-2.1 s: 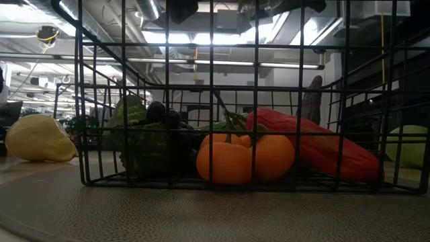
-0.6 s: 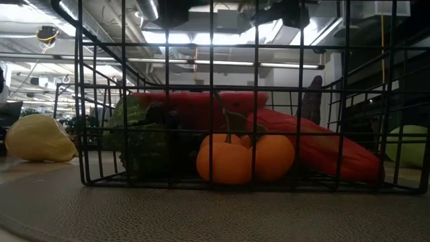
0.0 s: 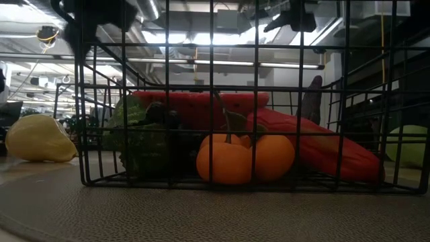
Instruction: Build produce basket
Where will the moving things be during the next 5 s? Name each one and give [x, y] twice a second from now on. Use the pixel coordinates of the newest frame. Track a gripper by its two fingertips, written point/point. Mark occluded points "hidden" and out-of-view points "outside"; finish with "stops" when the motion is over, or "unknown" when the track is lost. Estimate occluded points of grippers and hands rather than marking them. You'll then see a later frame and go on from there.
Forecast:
watermelon slice: [200, 112] [200, 112] [200, 112] [200, 112] [200, 112] [200, 112] [200, 112] [200, 112] [200, 112] [199, 111] [192, 109]
yellow pear: [40, 138] [40, 138] [40, 138] [40, 138] [43, 138] [55, 136] [67, 134] [121, 80] [184, 5] hidden [338, 104]
long red pepper: [316, 145] [316, 145] [316, 145] [316, 145] [316, 145] [316, 145] [316, 145] [316, 145] [316, 145] [319, 145] [336, 150]
robot's left gripper: [87, 64]/[92, 46] [84, 69]/[92, 63] [77, 83]/[84, 76] [63, 111]/[72, 108] [31, 126]/[42, 127] [30, 138]/[42, 141] [40, 137]/[53, 140] [110, 87]/[125, 80] [182, 6]/outside [202, 0]/outside outside
robot's right gripper: [249, 1]/[263, 33] [285, 55]/[303, 70] [311, 69]/[329, 79] stops

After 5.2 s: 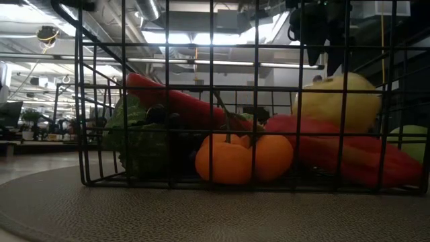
watermelon slice: [189, 108] [189, 108] [189, 108] [189, 108] [189, 108] [189, 108] [189, 108] [189, 108] [189, 108] [185, 106] [180, 106]
yellow pear: [338, 104] [333, 112] stops

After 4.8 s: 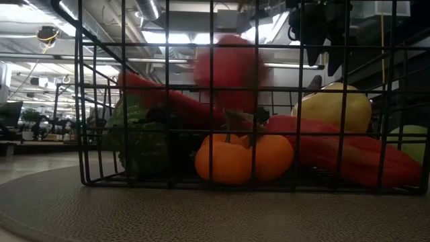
red bell pepper: [230, 75] [309, 90] stops
robot's left gripper: outside outside outside outside outside outside outside [103, 17]/outside [104, 33]/outside [111, 44]/[92, 18] [113, 61]/[94, 37]

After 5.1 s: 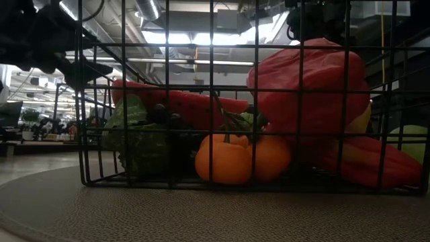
green pear: [409, 146] [409, 146] [409, 146] [409, 146] [409, 146] [409, 146] [409, 146] [409, 146] [409, 146] [397, 135] [367, 106]
robot's right gripper: [306, 68]/[325, 78] [306, 68]/[325, 78] [297, 67]/[316, 77] [327, 64]/[346, 73] [364, 59]/[382, 64] outside [414, 143]/[428, 130] [400, 150]/[418, 138] [407, 153]/[427, 141] [405, 140]/[422, 131] [345, 94]/[361, 94]

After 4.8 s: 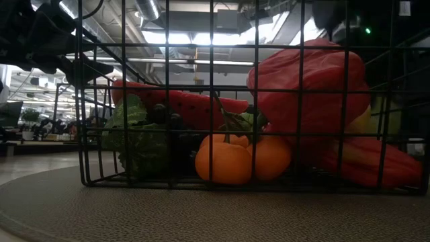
watermelon slice: [179, 107] [179, 107] [179, 107] [179, 107] [179, 107] [179, 107] [174, 97] [171, 91] stops
red bell pepper: [309, 90] [309, 90] [309, 90] [309, 90] [309, 90] [309, 90] [312, 96] [314, 99] stops
green pear: [379, 118] [348, 87] [318, 56] [288, 26] [271, 15] [255, 5] [236, 61] [226, 99] stops
robot's right gripper: [368, 117]/[384, 112] [312, 50]/[327, 57] outside/[275, 7] [285, 6]/[291, 33] outside/[272, 10] outside outside outside outside outside outside

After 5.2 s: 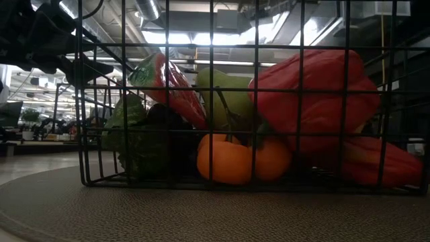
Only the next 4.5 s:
robot's right gripper: outside outside outside outside/[340, 5] [367, 13]/[340, 38] [361, 34]/[335, 57] [357, 48]/[333, 69] [356, 48]/[333, 69] [361, 46]/[335, 68] [361, 46]/[335, 68]

